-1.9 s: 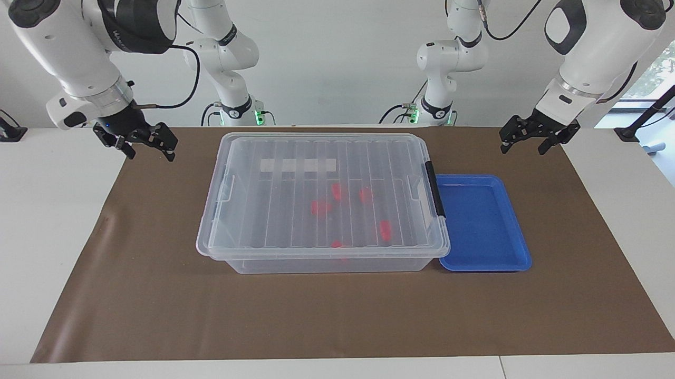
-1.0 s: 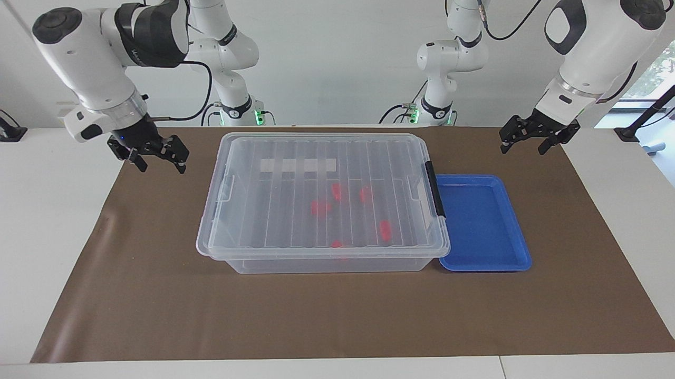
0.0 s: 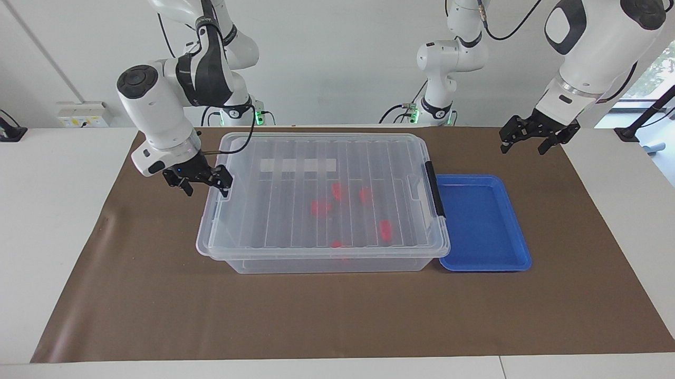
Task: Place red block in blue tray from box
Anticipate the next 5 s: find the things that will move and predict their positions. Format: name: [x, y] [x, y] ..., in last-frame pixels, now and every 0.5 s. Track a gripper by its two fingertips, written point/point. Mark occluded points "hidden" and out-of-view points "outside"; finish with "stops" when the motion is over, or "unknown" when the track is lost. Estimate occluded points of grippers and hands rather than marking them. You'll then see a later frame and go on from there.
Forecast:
clear plastic box lid: [323, 193] [318, 193] [309, 193] [289, 193] [265, 193] [247, 192] [234, 192] stops
red block: [385, 230] [385, 230] [385, 230] [385, 230] [385, 230] [385, 230] [385, 230] [385, 230] [385, 230] [393, 214] [434, 197]
robot's left gripper: [506, 150]/[541, 150] [506, 150]/[541, 150] [506, 150]/[541, 150] [506, 150]/[541, 150] [492, 151]/[528, 154] [425, 164]/[460, 167] [379, 200]/[410, 200] [371, 216]/[399, 216] [369, 224]/[391, 224] [379, 220]/[389, 220] [421, 191]/[433, 190]
robot's right gripper: [192, 194]/[225, 195] [187, 197]/[219, 197] [172, 199]/[204, 198] [153, 200]/[187, 196] [129, 199]/[163, 194] [112, 197]/[147, 191] [97, 196]/[133, 190] [91, 195]/[127, 189] [90, 195]/[127, 189] [90, 191]/[127, 185] [122, 171]/[160, 168]

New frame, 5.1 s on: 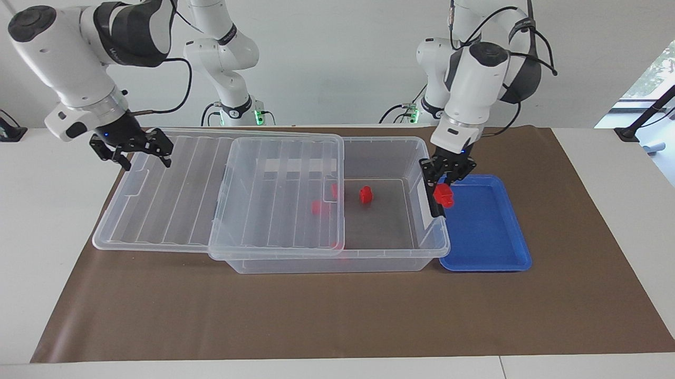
clear plastic box lid: [229, 191] [229, 191] [229, 191] [229, 191] [229, 191] [229, 191] [229, 191] [230, 191] [236, 192] [253, 194] [280, 194]
red block: [443, 195] [489, 206] [482, 225] [478, 233] stops
robot's left gripper: [432, 191]/[444, 190] [480, 200]/[491, 200] [474, 219]/[484, 219] [467, 226]/[482, 226] [464, 219]/[494, 219] [480, 191]/[514, 193] [496, 165]/[533, 166] [497, 158]/[533, 159] [496, 158]/[532, 159] [497, 156]/[533, 157] [496, 152]/[533, 153]
robot's right gripper: [131, 168]/[168, 165] [138, 162]/[174, 161] [138, 162]/[175, 161] [149, 165]/[164, 164] [131, 168]/[132, 168] [112, 185]/[112, 185] [110, 186]/[111, 186] [107, 185]/[107, 185] [120, 189]/[120, 189] [140, 193]/[141, 193] [167, 196]/[167, 196]

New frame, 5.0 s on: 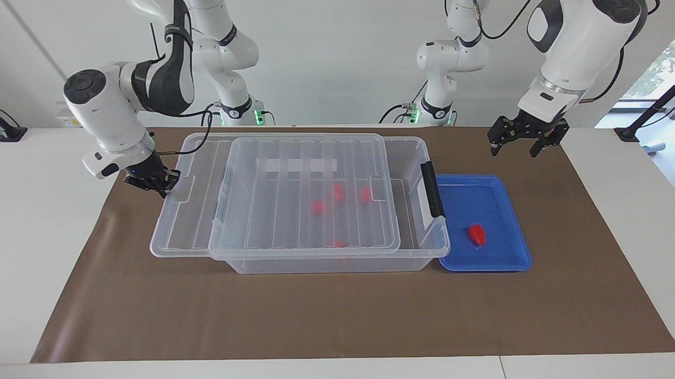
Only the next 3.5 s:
clear plastic box lid: [280, 194] [307, 194] [316, 194] [320, 193] stops
robot's right gripper: [167, 196]/[167, 196] [194, 196]/[194, 196] [202, 194]/[203, 194] [206, 194]/[206, 194] [209, 194]/[210, 194] [202, 187]/[203, 187] [153, 165]/[182, 167] [138, 151]/[175, 154]

